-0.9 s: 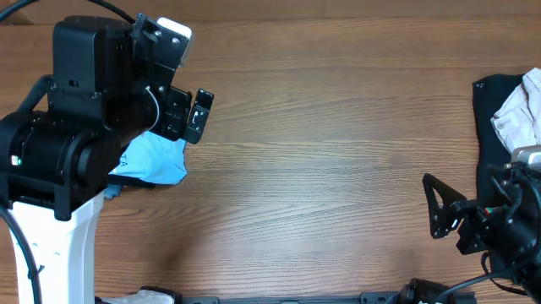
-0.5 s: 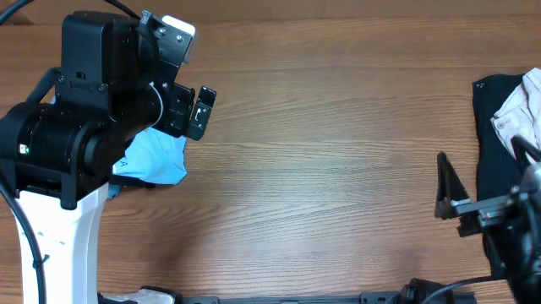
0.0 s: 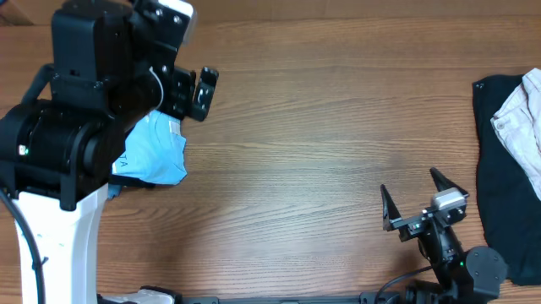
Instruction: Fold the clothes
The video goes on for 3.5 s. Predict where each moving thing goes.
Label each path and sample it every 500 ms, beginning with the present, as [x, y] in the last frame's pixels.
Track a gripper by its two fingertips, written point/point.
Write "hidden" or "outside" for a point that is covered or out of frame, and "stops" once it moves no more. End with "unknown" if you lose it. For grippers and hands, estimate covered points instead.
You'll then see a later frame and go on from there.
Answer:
robot's left gripper: [154, 46]/[213, 70] [2, 124]/[103, 132] [26, 236]/[117, 241] [87, 162]/[154, 162] [108, 169]/[166, 168] [131, 174]/[181, 173] [138, 179]/[185, 179] [138, 179]/[185, 179]
robot's right gripper: [381, 186]/[428, 170] [371, 190]/[413, 173] stops

